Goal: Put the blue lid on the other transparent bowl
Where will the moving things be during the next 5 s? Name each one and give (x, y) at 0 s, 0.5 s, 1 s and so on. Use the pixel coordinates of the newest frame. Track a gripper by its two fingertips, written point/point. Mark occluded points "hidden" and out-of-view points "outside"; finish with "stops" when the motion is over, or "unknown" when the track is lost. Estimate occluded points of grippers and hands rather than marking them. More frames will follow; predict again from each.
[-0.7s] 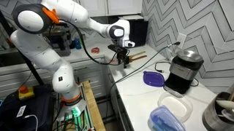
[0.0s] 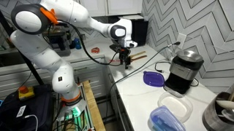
gripper: (127, 69)/(122, 65) (138, 82)/(132, 74) (148, 97)/(138, 86) (149, 98)/(139, 87) (155, 108)/(142, 96) (156, 110)/(148, 101) (158, 114)/(151, 105) (159, 114)/(153, 106) (160, 113)/(155, 106) (162, 113)/(158, 107) (160, 111)/(159, 110)

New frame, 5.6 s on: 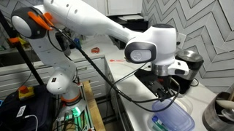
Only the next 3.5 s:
translucent light blue lid: (173, 115) (170, 98) (172, 92) (175, 99) (176, 103) (175, 103) (175, 104) (173, 105)
gripper: (162, 101)/(161, 100) (157, 83)/(155, 83) (161, 83)/(159, 83) (166, 89)/(165, 88) (166, 92)/(165, 91) (165, 93)/(164, 92) (168, 93)/(165, 91) (176, 92)/(165, 86)

